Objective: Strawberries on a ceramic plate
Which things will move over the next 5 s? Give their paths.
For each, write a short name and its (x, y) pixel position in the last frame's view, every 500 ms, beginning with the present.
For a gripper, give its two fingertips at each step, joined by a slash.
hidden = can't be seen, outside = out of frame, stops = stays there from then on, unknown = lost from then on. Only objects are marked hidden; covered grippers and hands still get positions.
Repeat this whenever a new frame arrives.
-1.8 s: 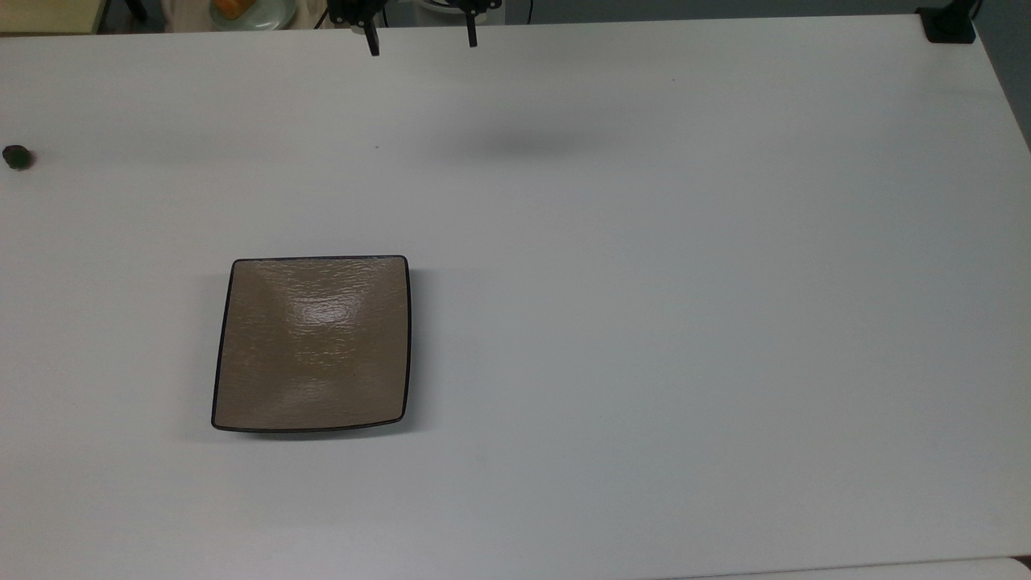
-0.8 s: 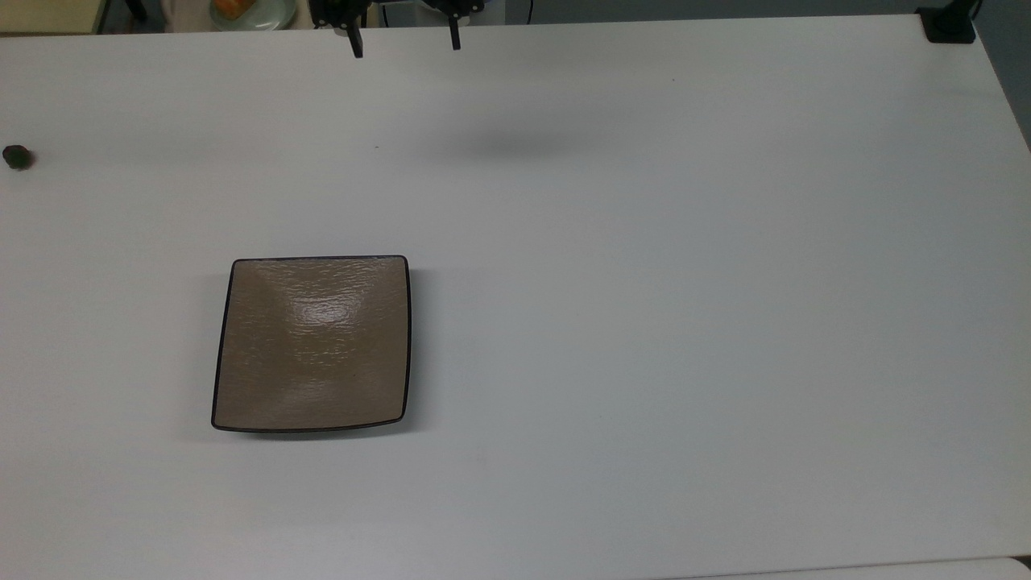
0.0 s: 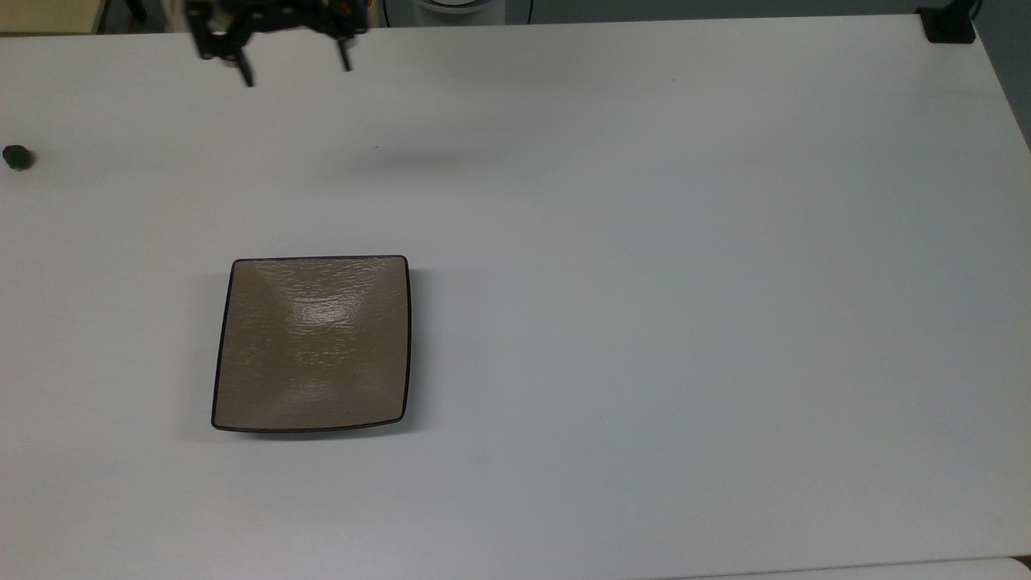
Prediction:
red strawberry: (18, 156) (18, 156) (18, 156) (18, 156) (18, 156) (18, 156) (18, 156) (18, 154) (21, 134) (26, 104) (95, 39)
black two-finger gripper: (250, 85)/(348, 69) (110, 73)/(205, 65) (35, 80)/(124, 76) (12, 103)/(91, 98) (0, 129)/(67, 124) (0, 154)/(57, 148) (0, 167)/(56, 160) (6, 172)/(44, 168) (14, 155)/(44, 150) (20, 128)/(52, 122) (88, 67)/(123, 56)

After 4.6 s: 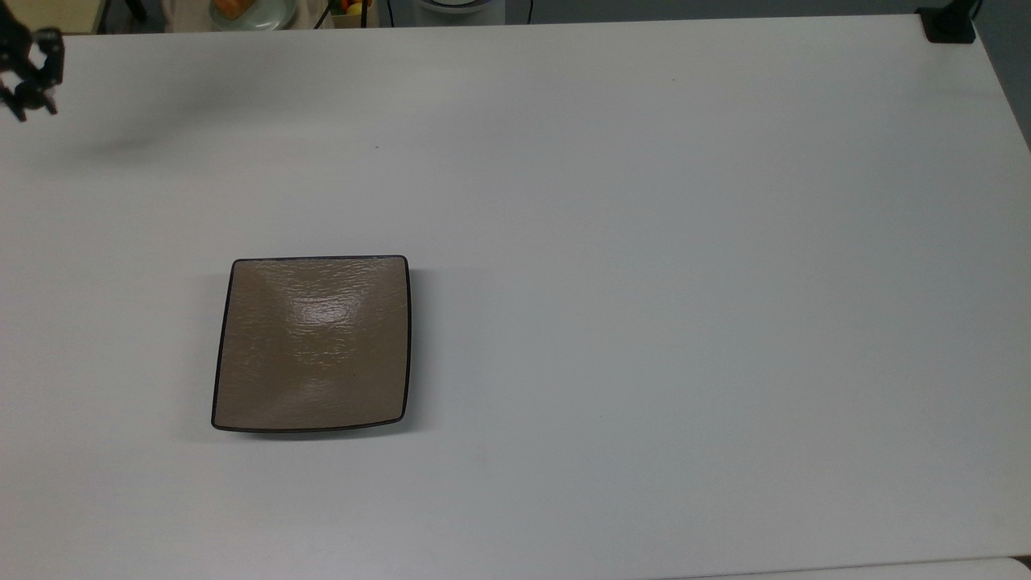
red strawberry: (31, 97) (106, 32) (238, 36) (324, 79) (326, 192) (321, 279) (323, 317) (326, 343) stops
black two-finger gripper: (24, 121)/(55, 113) (99, 61)/(135, 50) (232, 66)/(267, 54) (319, 108)/(352, 96) (320, 220)/(353, 209) (312, 307)/(346, 296) (313, 344)/(345, 334) (315, 368)/(348, 358) (297, 375)/(355, 360) (269, 321)/(363, 302) (284, 191)/(385, 178)

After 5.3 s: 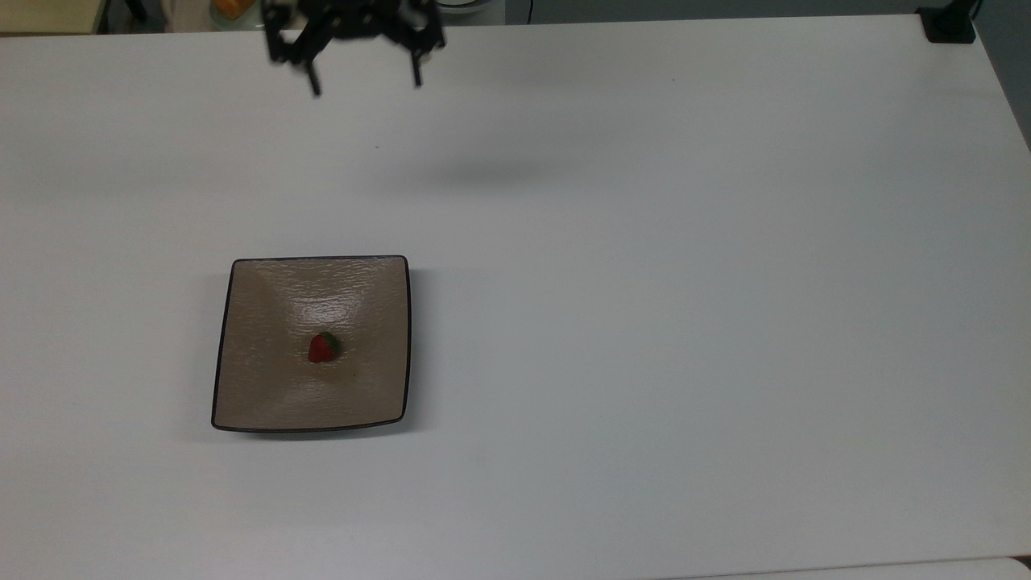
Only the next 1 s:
black two-finger gripper: (317, 95)/(419, 85) (379, 45)/(479, 42) (406, 53)/(504, 47)

